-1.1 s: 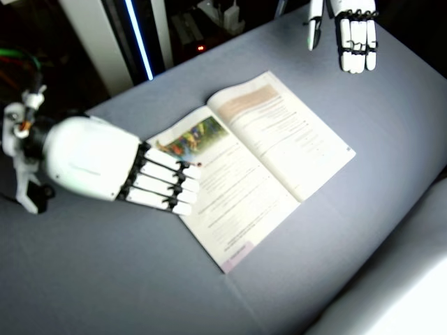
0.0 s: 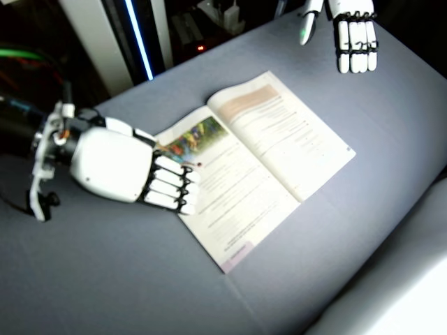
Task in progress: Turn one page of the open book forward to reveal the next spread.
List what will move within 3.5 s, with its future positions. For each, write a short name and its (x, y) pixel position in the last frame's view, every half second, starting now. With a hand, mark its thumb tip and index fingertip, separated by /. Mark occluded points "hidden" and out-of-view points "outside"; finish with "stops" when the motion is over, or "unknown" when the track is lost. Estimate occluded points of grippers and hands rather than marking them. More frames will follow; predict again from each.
printed book page: (215, 183) (217, 181) (226, 173) (254, 147) (279, 134) (276, 129) (274, 136) (278, 136)
left white robot hand: (163, 147)/(200, 178) (167, 148)/(202, 178) (180, 140)/(215, 168) (218, 97)/(256, 121) (249, 49)/(285, 56) (269, 1)/(296, 0) (260, 11)/(295, 14) (223, 53)/(277, 71)
right white robot hand: (302, 45)/(344, 73) (302, 45)/(344, 73) (303, 44)/(346, 73) (311, 42)/(358, 68) (325, 38)/(377, 60) (328, 37)/(379, 60) (328, 35)/(379, 58) (328, 24)/(382, 45)

